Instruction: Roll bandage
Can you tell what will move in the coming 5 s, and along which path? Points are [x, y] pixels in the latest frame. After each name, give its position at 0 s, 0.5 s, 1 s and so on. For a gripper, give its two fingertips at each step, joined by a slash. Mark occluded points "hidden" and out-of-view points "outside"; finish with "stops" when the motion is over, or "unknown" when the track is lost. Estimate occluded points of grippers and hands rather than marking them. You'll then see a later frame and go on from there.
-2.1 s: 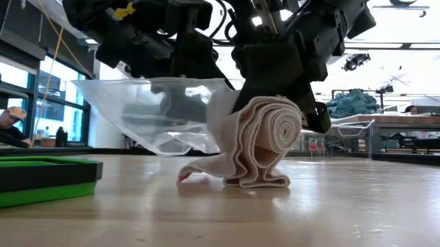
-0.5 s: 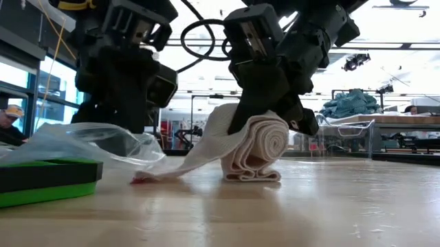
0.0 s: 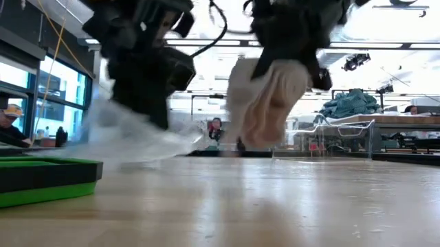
beige elastic bandage: [264, 103] [274, 56] [285, 8] [297, 20] [295, 16] [310, 7] [329, 1] [336, 11] [332, 7] hidden hidden
clear plastic bag: [127, 136] [196, 94] [265, 52] [253, 38] [268, 29] [297, 14] [314, 9] [323, 21] [322, 13] hidden hidden
robot's left gripper: [161, 131]/[161, 131] [254, 74]/[254, 74] [277, 35]/[277, 35] outside outside outside outside outside outside outside outside
robot's right gripper: [255, 92]/[258, 97] outside/[295, 1] [275, 15]/[277, 20] [292, 33]/[295, 37] [277, 15]/[279, 20] [288, 9]/[290, 15] outside/[298, 1] [307, 29]/[309, 34] [306, 20]/[315, 42] outside outside

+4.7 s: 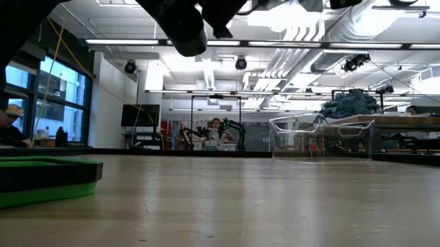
beige elastic bandage: hidden hidden hidden hidden hidden [335, 3] [344, 4] [344, 2] [343, 3] [341, 4] [348, 10]
clear plastic bag: hidden hidden hidden [326, 5] [323, 16] [322, 31] [317, 27] [312, 28] [306, 35] [299, 43] [293, 40]
robot's left gripper: outside outside outside outside outside outside outside outside outside outside [298, 14]/outside
robot's right gripper: outside outside outside outside outside outside/[323, 3] [326, 10]/[328, 16] outside/[331, 5] outside/[329, 2] outside/[330, 3] [330, 5]/[331, 11]

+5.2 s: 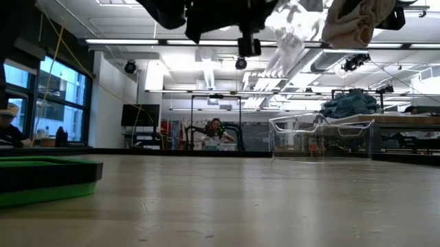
beige elastic bandage: [356, 15] [339, 13] [300, 19] [254, 18] [259, 66] [273, 121] [289, 151] [296, 150] stops
clear plastic bag: [290, 32] [253, 29] [215, 23] [168, 11] [164, 11] [165, 12] [174, 14] [197, 7] [201, 1] hidden hidden
robot's left gripper: outside [260, 0]/outside [221, 18]/[221, 18] outside outside outside outside outside outside outside outside
robot's right gripper: [340, 20]/[342, 26] [326, 17]/[327, 22] [307, 29]/[309, 34] [232, 12]/[234, 19] [234, 128]/[239, 132] [252, 140]/[278, 157] [261, 80]/[281, 102] outside/[228, 19] outside outside outside

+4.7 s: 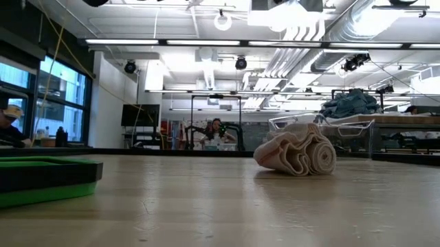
clear plastic bag: hidden hidden [207, 4] [206, 3] [205, 2] [206, 2] [208, 2] [208, 4] [203, 13] [205, 14] [222, 29]
robot's right gripper: outside outside outside outside outside outside outside outside outside outside [256, 9]/[256, 9]

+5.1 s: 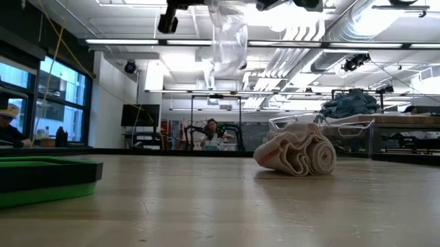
clear plastic bag: [229, 33] [229, 32] [228, 34] [186, 59] [153, 89] [137, 110] [153, 112] [151, 115] [173, 114] [198, 112] [214, 111]
robot's left gripper: [216, 3]/[216, 3] [201, 21]/[201, 21] [197, 28]/[197, 28] [185, 33]/[185, 33] [159, 63]/[159, 63] [138, 84]/[138, 84] [161, 92]/[161, 92] [144, 83]/[144, 83] [179, 106]/[179, 106] [204, 76]/[204, 76] [215, 79]/[215, 79]
robot's right gripper: [258, 9]/[258, 9] [254, 10]/[254, 10] [251, 8]/[251, 8] [255, 9]/[255, 9] [273, 50]/[277, 55] [349, 92]/[357, 92] [322, 65]/[341, 84] [314, 76]/[331, 94] [244, 57]/[260, 79] [220, 53]/[233, 75] [222, 65]/[235, 84]

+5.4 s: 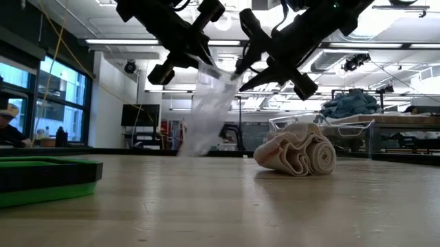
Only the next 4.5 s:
beige elastic bandage: [296, 150] [296, 150] [302, 150] [308, 151] [314, 151] [318, 151] [322, 152] stops
clear plastic bag: [210, 108] [223, 99] [235, 114] [247, 129] [257, 141] [257, 143] [256, 143] [252, 143] [247, 144] [247, 144]
robot's left gripper: [219, 77]/[219, 77] [212, 67]/[212, 67] [221, 89]/[221, 89] [215, 107]/[215, 107] [232, 138]/[232, 138] [230, 140]/[230, 140] [230, 140]/[230, 140] [229, 140]/[229, 140] [224, 142]/[224, 142] [225, 142]/[225, 142]
robot's right gripper: [230, 80]/[238, 90] [256, 89]/[256, 89] [256, 80]/[256, 80] [276, 116]/[276, 116] [280, 142]/[280, 142] [284, 155]/[284, 155] [275, 145]/[282, 150] [278, 127]/[293, 137] [298, 111]/[315, 124] [299, 96]/[317, 111]

